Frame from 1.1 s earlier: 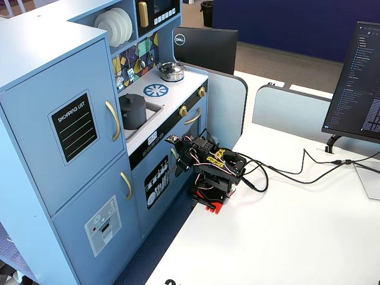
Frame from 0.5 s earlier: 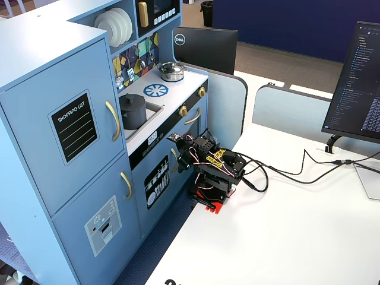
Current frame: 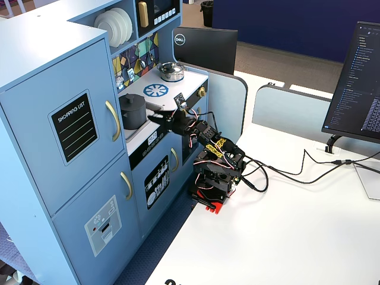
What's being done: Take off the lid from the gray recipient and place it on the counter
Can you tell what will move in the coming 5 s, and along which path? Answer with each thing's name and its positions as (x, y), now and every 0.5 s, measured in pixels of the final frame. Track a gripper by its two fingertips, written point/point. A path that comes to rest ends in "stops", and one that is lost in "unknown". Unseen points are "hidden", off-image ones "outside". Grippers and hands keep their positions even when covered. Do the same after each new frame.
gray pot lid: (132, 102) (132, 102) (132, 102) (132, 102) (132, 102) (132, 102) (132, 100) (137, 91) (155, 82) (166, 84) (169, 92)
black robot gripper: (147, 117)/(154, 111) (139, 108)/(148, 101) (134, 105)/(144, 98) (129, 105)/(139, 97) (125, 104)/(134, 96) (122, 103)/(130, 96) (125, 98)/(128, 95) (131, 89)/(134, 86) (151, 79)/(155, 78) (162, 82)/(165, 80) (165, 90)/(168, 88)

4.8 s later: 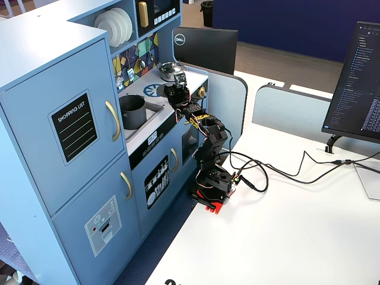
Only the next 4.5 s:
gray pot lid: (169, 90) (170, 96) (169, 98) stops
black robot gripper: (164, 88)/(168, 87) (165, 92)/(169, 91) (164, 95)/(168, 93) (161, 95)/(171, 93) (160, 93)/(173, 89) (158, 89)/(174, 86) (160, 100)/(174, 97) (167, 142)/(173, 139) (173, 170)/(174, 167) (176, 174)/(178, 172)

